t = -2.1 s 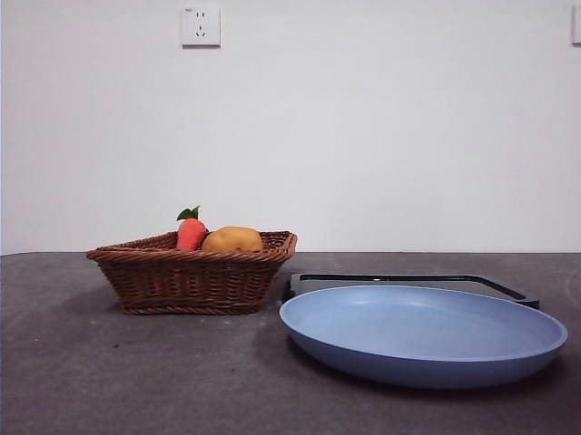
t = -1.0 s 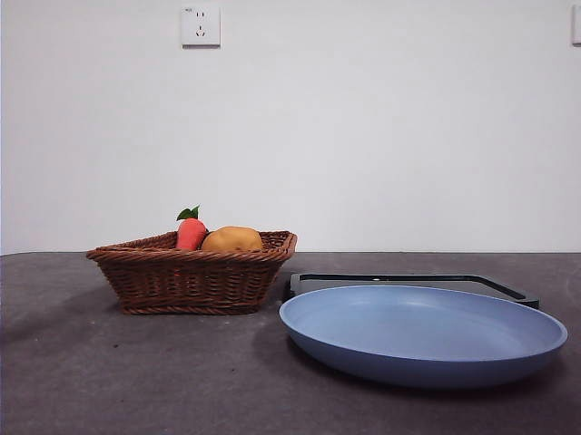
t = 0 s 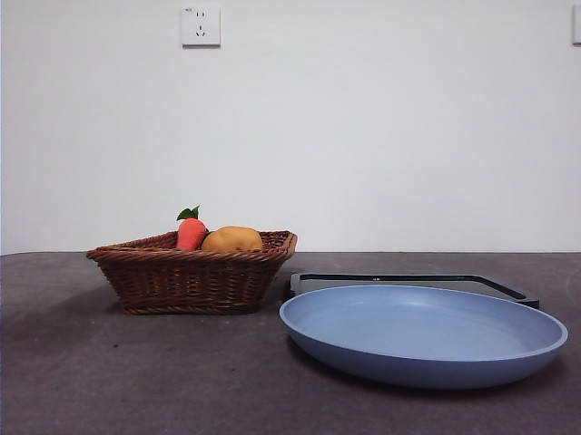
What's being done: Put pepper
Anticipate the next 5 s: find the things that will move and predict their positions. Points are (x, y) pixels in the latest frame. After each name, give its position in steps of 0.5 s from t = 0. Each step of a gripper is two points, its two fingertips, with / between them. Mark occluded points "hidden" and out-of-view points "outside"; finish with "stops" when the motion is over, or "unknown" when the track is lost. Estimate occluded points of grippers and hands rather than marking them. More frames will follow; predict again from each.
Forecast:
blue plate: (423, 335) (423, 335) (423, 335) (423, 335) (423, 319) (432, 202) (459, 45) (461, 14) (461, 15) (461, 46) (397, 167)
green pepper: hidden hidden hidden hidden hidden hidden hidden hidden hidden (208, 184) (270, 94)
left gripper: outside outside outside outside outside (82, 107)/(130, 70) (191, 198)/(240, 191) (195, 268)/(240, 266) (191, 285)/(221, 285) (193, 202)/(223, 212) (258, 109)/(289, 104)
right gripper: outside outside (504, 208)/(563, 226) (486, 287)/(535, 296) (494, 308)/(510, 311) (517, 177)/(529, 183) (567, 35)/(576, 43) outside outside (566, 35)/(576, 44) (489, 156)/(498, 161)

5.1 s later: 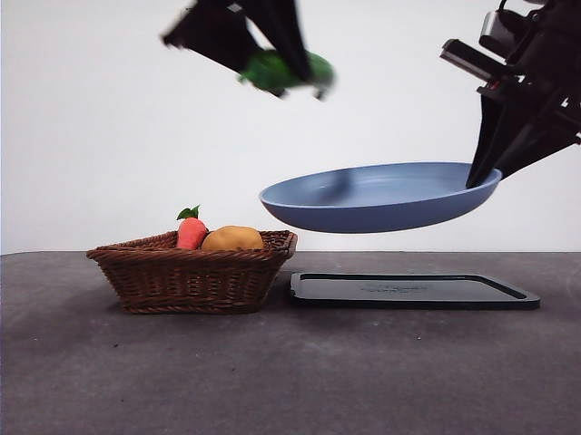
blue plate: (380, 197) (374, 193) (370, 190) (389, 195) (406, 255) (411, 273) (412, 277) stops
green pepper: (287, 71) (344, 173) (341, 174) (362, 181) (392, 246) (400, 268) stops
left gripper: (275, 89)/(307, 80) (326, 183)/(360, 189) (324, 161)/(361, 159) outside outside outside outside outside outside outside outside
right gripper: (468, 188)/(478, 191) (467, 180)/(477, 188) (467, 178)/(476, 188) (483, 183)/(490, 196) (485, 248)/(491, 259) (484, 270)/(491, 280) (495, 217)/(521, 229) outside outside outside outside

